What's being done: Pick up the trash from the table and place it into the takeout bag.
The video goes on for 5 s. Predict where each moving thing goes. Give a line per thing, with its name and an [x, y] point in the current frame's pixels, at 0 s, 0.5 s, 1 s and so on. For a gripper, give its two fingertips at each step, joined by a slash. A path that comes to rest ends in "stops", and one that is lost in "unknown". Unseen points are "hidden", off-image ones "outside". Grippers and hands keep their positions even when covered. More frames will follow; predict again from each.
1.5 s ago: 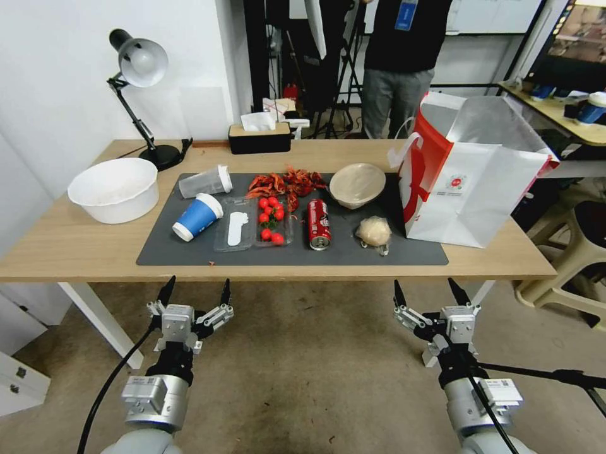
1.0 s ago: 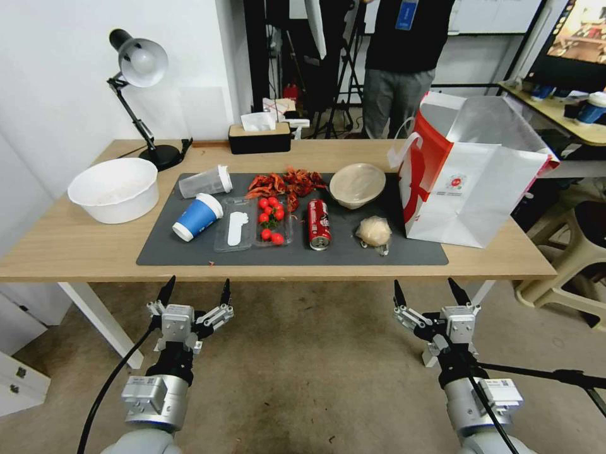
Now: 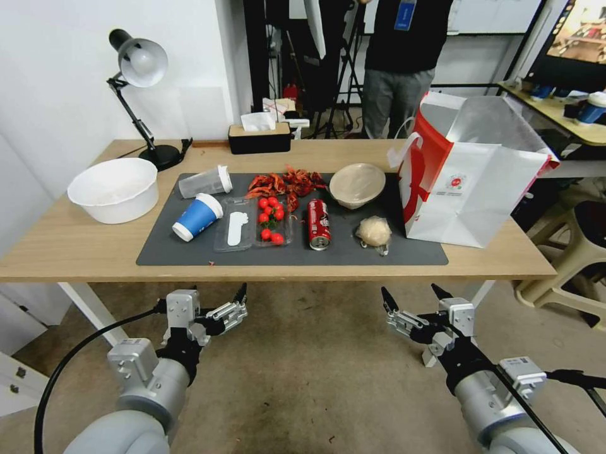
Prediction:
crumpled beige plastic wad: [374, 233] [374, 233] [374, 233] [374, 233] [374, 233] [374, 233] [376, 230] [380, 215] [411, 146] [487, 78] [493, 108]
robot's right gripper: [432, 286]/[383, 290] [433, 284]/[384, 287] [435, 253]/[387, 260] [430, 213]/[388, 223] [399, 216]/[363, 225] [395, 223]/[361, 233] [387, 229]/[372, 232] [378, 225]/[378, 225] [410, 134]/[409, 134] [505, 75]/[504, 75] [504, 108]/[500, 108]

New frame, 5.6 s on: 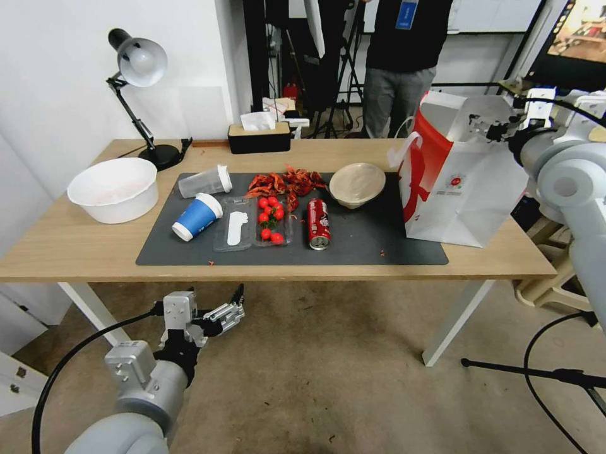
red soda can: [318, 224] [318, 224] [318, 224] [318, 224] [318, 224] [318, 224] [318, 224] [318, 224] [317, 224] [354, 189] [402, 144]
robot's right gripper: [516, 116]/[476, 113] [511, 101]/[458, 101] [458, 154]/[408, 166] [444, 228]/[397, 236] [440, 258]/[395, 264] [425, 250]/[383, 256] [370, 224]/[332, 231] [349, 221]/[311, 226] [339, 232]/[302, 236] [333, 232]/[311, 235] [361, 187]/[338, 191]

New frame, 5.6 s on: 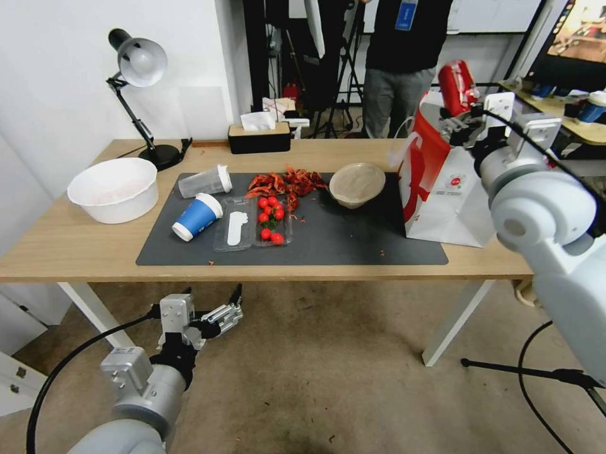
robot's right gripper: [477, 106]/[446, 108] [495, 124]/[466, 121] [509, 121]/[455, 117] [493, 104]/[440, 102] [474, 123]/[419, 129] [459, 213]/[409, 219] [443, 278]/[399, 280] [426, 255]/[384, 254] [404, 231]/[373, 217] [375, 224]/[356, 199] [356, 209]/[342, 179]

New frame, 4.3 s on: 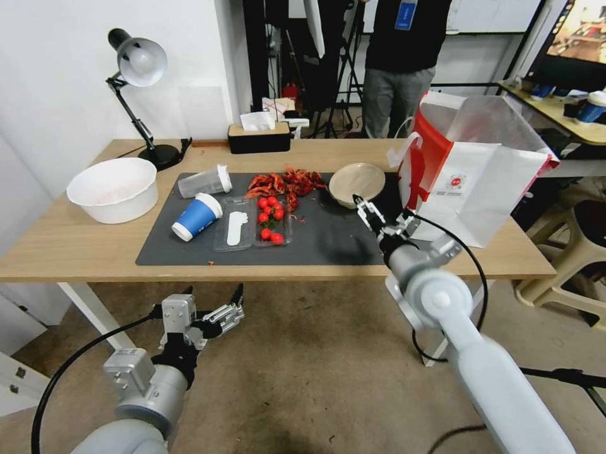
beige paper bowl: [357, 185] [357, 185] [358, 185] [358, 181] [363, 160] [368, 139] [384, 118] [444, 95] [492, 78] hidden hidden
robot's right gripper: [390, 228]/[365, 209] [368, 214]/[352, 185] [362, 205]/[349, 174] [360, 204]/[352, 186] [361, 199]/[360, 197] [364, 194]/[364, 194] [383, 165]/[382, 165] [501, 84]/[500, 84] [515, 103]/[497, 102] [528, 105]/[476, 102] [480, 113]/[427, 112]

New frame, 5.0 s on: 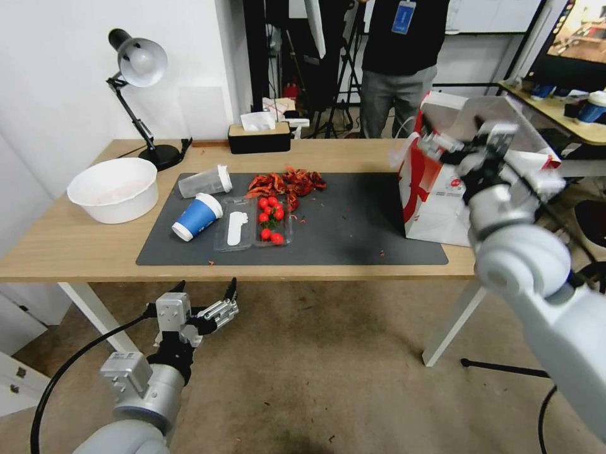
blue paper cup with white lid: [198, 217] [198, 217] [198, 217] [198, 217] [198, 217] [198, 217] [198, 217] [198, 217] [200, 216] [203, 200] [232, 143]
robot's left gripper: [187, 283]/[235, 280] [188, 283]/[236, 280] [176, 278]/[224, 272] [141, 238]/[187, 237] [155, 210]/[191, 219] [161, 212]/[193, 222] [177, 212]/[206, 223] [179, 217]/[207, 230] [188, 218]/[206, 226] [188, 209]/[202, 215] [210, 161]/[223, 169]
robot's right gripper: [480, 113]/[427, 112] [453, 181]/[406, 186] [448, 259]/[404, 263] [430, 272]/[388, 279] [424, 274]/[382, 282] [420, 273]/[378, 281] [422, 273]/[380, 281] [425, 272]/[383, 280] stops

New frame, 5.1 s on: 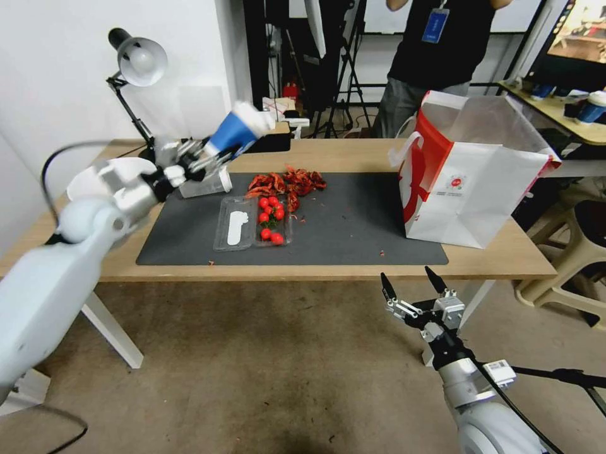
blue paper cup with white lid: [238, 131] [330, 83] [422, 64] [483, 82] [470, 113] hidden hidden hidden hidden hidden hidden
robot's left gripper: [215, 155]/[228, 163] [313, 86]/[325, 98] [407, 64]/[421, 76] [467, 84]/[481, 98] [453, 110]/[466, 126] [449, 99]/[473, 128] [396, 82]/[431, 102] [294, 90]/[336, 98] [233, 139]/[274, 142] [196, 177]/[238, 179] [171, 222]/[215, 220]
robot's right gripper: [424, 268]/[381, 275] [425, 271]/[382, 277] [434, 275]/[390, 280] [438, 282]/[394, 286] [444, 286]/[400, 289] [441, 284]/[398, 288] [438, 284]/[395, 288] [433, 284]/[391, 288] [430, 281]/[387, 286] stops

